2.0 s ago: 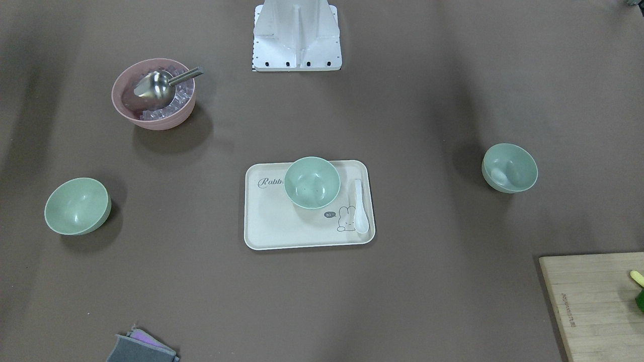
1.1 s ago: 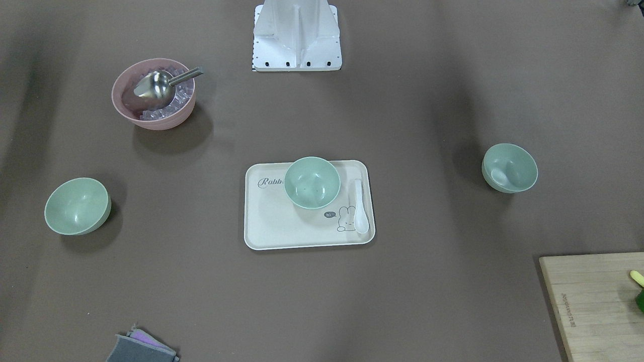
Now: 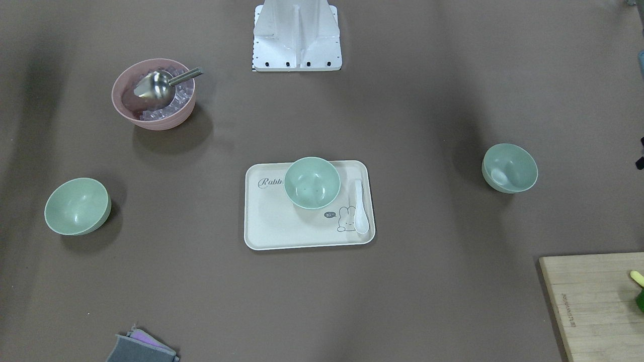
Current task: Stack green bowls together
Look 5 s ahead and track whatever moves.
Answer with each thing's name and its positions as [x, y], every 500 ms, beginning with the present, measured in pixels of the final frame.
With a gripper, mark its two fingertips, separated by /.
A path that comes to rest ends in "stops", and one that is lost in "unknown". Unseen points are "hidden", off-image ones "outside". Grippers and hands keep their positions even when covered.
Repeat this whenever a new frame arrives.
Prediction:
green bowl: [509, 168] [509, 168] [509, 168] [509, 168] [506, 167] [496, 166] [462, 169] [394, 167] [329, 166] [322, 170] [315, 173]
robot's left gripper: outside/[638, 169] [593, 194]/[556, 185] [567, 189]/[535, 183] [547, 180]/[528, 175] [533, 177]/[527, 175] [524, 174]/[523, 174] [487, 180]/[486, 179] [405, 178]/[404, 177] [358, 171]/[356, 171] [343, 173]/[342, 173] [338, 178]/[337, 178]

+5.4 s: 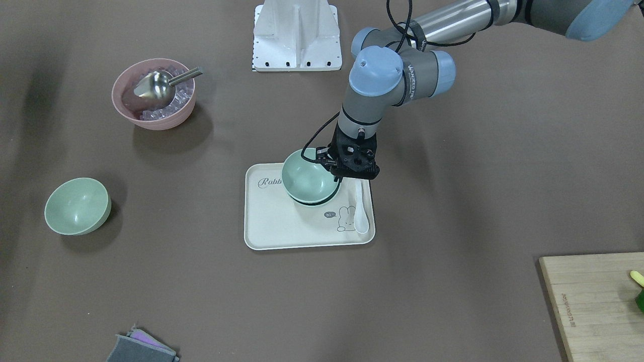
robot's left gripper: [339, 179]/[337, 179] [341, 182]/[340, 181] [342, 184]/[341, 184] [341, 188]/[339, 188] [341, 186]/[333, 185] [373, 187]/[337, 179] [500, 202]/[459, 187] [616, 185]/[575, 169] [632, 173]/[591, 161] [633, 169]/[593, 158] [633, 168]/[593, 156]
robot's right gripper: outside outside outside outside outside outside outside [26, 178]/outside [54, 193]/[17, 197] [65, 204]/[32, 207] [65, 206]/[47, 208]

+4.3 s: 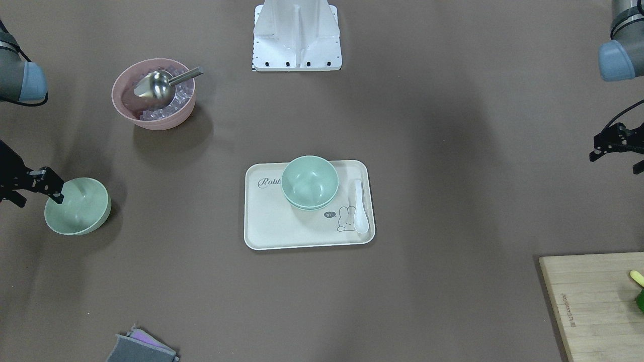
green bowl: [77, 206] [78, 206] [78, 206] [79, 206] [80, 204] [91, 200] [148, 190] [206, 180] [262, 170] [301, 177] [307, 176]
robot's left gripper: [632, 171]/[592, 159] [633, 168]/[593, 157] [632, 168]/[593, 156] [632, 168]/[593, 157] [632, 168]/[592, 157] [632, 168]/[593, 157] outside/[609, 154] outside outside stops
robot's right gripper: [61, 201]/[26, 204] [64, 206]/[41, 208] [64, 206]/[49, 207] [61, 205]/[47, 206] [57, 205]/[50, 206] [57, 206]/[55, 206] [71, 201]/[69, 201] [145, 180]/[142, 180] [235, 164]/[233, 163] [278, 169]/[276, 168] [285, 167]/[283, 166]

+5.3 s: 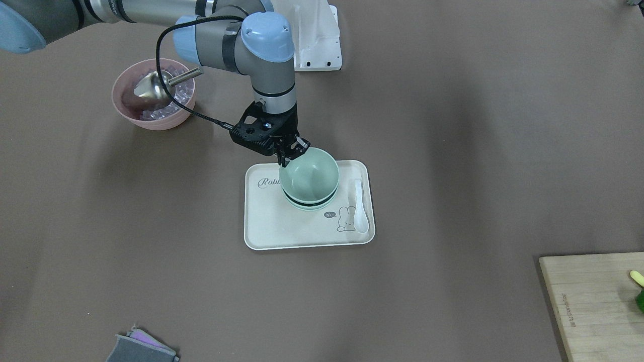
robot's right gripper: [285, 166]/[283, 165] [284, 167]/[282, 166] [284, 168]/[282, 167] [285, 167]/[283, 166] [284, 168]/[283, 167] [288, 173]/[286, 173] [290, 173]/[285, 172] [276, 177]/[243, 171] [190, 174]/[146, 173] [51, 159]/[0, 164] outside

